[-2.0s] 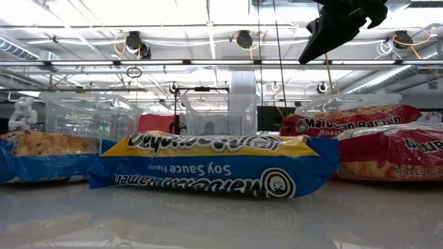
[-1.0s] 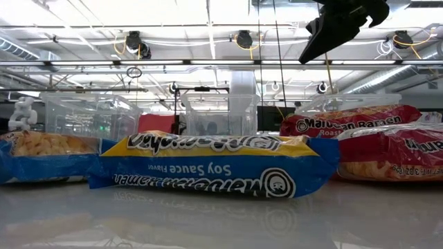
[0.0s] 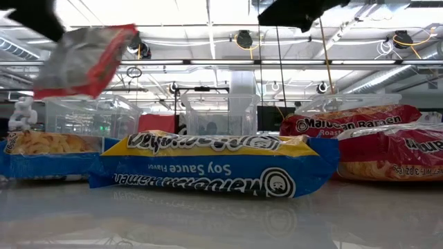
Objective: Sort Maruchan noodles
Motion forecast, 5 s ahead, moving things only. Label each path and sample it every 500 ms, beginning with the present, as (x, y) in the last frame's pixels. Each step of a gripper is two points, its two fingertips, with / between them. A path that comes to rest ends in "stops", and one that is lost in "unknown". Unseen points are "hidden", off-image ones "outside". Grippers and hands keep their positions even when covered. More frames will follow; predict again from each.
red ramen packet with white label: (83, 62) (166, 59) (187, 78) (210, 86) (211, 89) (214, 89) (217, 88) (216, 89) (237, 83) (272, 72) (307, 62)
robot's left gripper: (77, 48)/(77, 48) (157, 40)/(157, 40) (180, 57)/(180, 57) (200, 63)/(200, 63) (204, 62)/(204, 62) (204, 64)/(204, 64) (207, 60)/(207, 60) (207, 60)/(207, 61) (174, 51)/(179, 46) (160, 45)/(161, 39) (166, 58)/(168, 52)
robot's right gripper: (258, 17)/(259, 21) (219, 35)/(225, 41) (216, 33)/(225, 44) (222, 58)/(229, 68) (221, 71)/(227, 80) (218, 64)/(223, 76) (221, 77)/(227, 86) (225, 83)/(227, 86) (234, 71)/(235, 72) (293, 40)/(294, 39) (316, 52)/(317, 46)

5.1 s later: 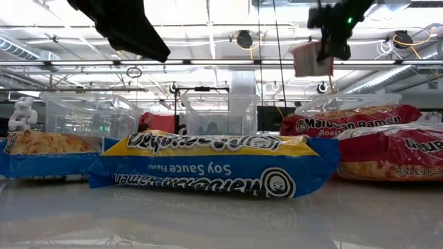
red ramen packet with white label: (314, 59) (324, 87) (330, 105) (332, 112) hidden hidden hidden hidden hidden hidden hidden
blue ramen packet with noodle picture: (55, 155) (55, 155) (55, 155) (55, 155) (55, 155) (55, 155) (55, 155) (55, 148) (40, 155) stops
robot's left gripper: (166, 59)/(168, 54) (166, 59)/(168, 54) (166, 59)/(168, 54) (167, 59)/(168, 55) (168, 60)/(170, 56) (169, 60)/(172, 56) (188, 60)/(190, 57) (209, 106)/(208, 115) (222, 146)/(224, 165) (227, 149)/(231, 161) (236, 148)/(236, 149)
robot's right gripper: (319, 60)/(319, 54) (330, 92)/(328, 87) (338, 103)/(334, 97) (341, 104)/(336, 97) (352, 106)/(349, 104) (345, 75)/(345, 74) (331, 55)/(332, 57) (299, 45)/(299, 47) (293, 55)/(293, 56) (294, 52)/(294, 54) (295, 50)/(294, 52)

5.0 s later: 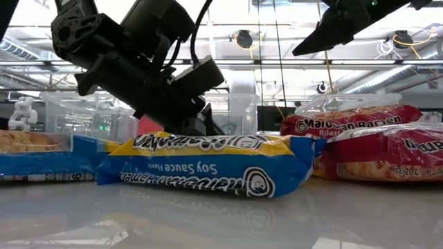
dark red and yellow ramen packet: hidden hidden (224, 66) (218, 62) (219, 60) (216, 55) (220, 52) (221, 52) (227, 70) hidden hidden
robot's left gripper: (236, 148)/(236, 149) (233, 67)/(233, 67) (215, 30)/(215, 30) (214, 33)/(214, 33) (215, 30)/(215, 30) (213, 25)/(214, 25) (216, 22)/(216, 22) (217, 23)/(217, 23) (208, 23)/(211, 20) (199, 27)/(204, 22) (195, 45)/(198, 41)
robot's right gripper: (295, 50)/(294, 52) (292, 60)/(290, 60) (261, 60)/(261, 61) (231, 48)/(239, 54) (230, 48)/(239, 51) (226, 50)/(234, 58) (226, 48)/(234, 55) (228, 48)/(233, 53) (236, 44)/(240, 47) (244, 48)/(246, 51) (271, 105)/(269, 104)

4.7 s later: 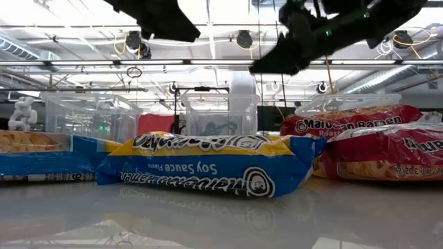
robot's left gripper: (194, 39)/(199, 35) (196, 47)/(199, 43) (198, 45)/(201, 42) (198, 45)/(201, 42) (197, 47)/(200, 44) (197, 46)/(200, 42) (203, 21)/(205, 13) (215, 40)/(218, 33) (216, 42)/(220, 38) (217, 46)/(221, 43) (217, 46)/(221, 43)
robot's right gripper: (250, 69)/(251, 72) (277, 128)/(274, 125) (275, 157)/(273, 150) (268, 149)/(267, 145) (265, 139)/(265, 139) (260, 110)/(260, 110) (264, 54)/(264, 54) (274, 66)/(274, 66) (296, 131)/(292, 126) (281, 157)/(277, 147) (274, 131)/(274, 130)

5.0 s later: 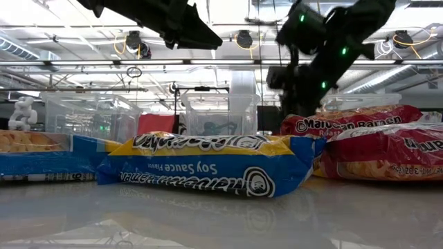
dark red and yellow ramen packet: hidden hidden hidden hidden hidden hidden (280, 144) (281, 139) (282, 133) stops
robot's left gripper: (217, 46)/(221, 43) (224, 35)/(226, 30) (223, 39)/(225, 36) (220, 48)/(223, 45) (221, 47)/(223, 44) (221, 47)/(223, 44) (229, 82)/(230, 85) (247, 127)/(246, 144) (262, 125)/(265, 145) (270, 127)/(274, 147) (271, 131)/(272, 143)
robot's right gripper: (274, 131)/(274, 130) (272, 99)/(272, 99) (273, 142)/(271, 138) (276, 148)/(272, 140) (280, 155)/(280, 155) (286, 156)/(286, 156) (269, 133)/(269, 133) (269, 131)/(269, 131) (270, 114)/(270, 114) (268, 112)/(268, 112) (268, 107)/(268, 107)

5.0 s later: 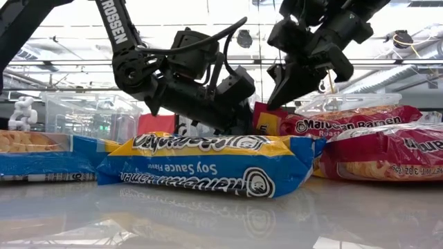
dark red and yellow ramen packet: (281, 131) (281, 123) (252, 49) (227, 24) (224, 57) (223, 97) (226, 129) stops
robot's left gripper: (271, 131)/(272, 143) (271, 117)/(273, 126) (250, 34)/(254, 37) (213, 5)/(217, 0) (213, 48)/(215, 42) (216, 86)/(218, 80) (212, 94)/(217, 85) (214, 66)/(218, 55) (183, 44)/(184, 35) (168, 44)/(165, 34) (161, 37)/(155, 25)
robot's right gripper: (268, 107)/(268, 107) (280, 61)/(280, 61) (299, 29)/(299, 29) (304, 27)/(304, 27) (305, 30)/(305, 30) (308, 43)/(308, 43) (308, 43)/(308, 43) (308, 44)/(308, 44) (333, 62)/(324, 67) (386, 94)/(357, 98) (385, 126)/(354, 121)

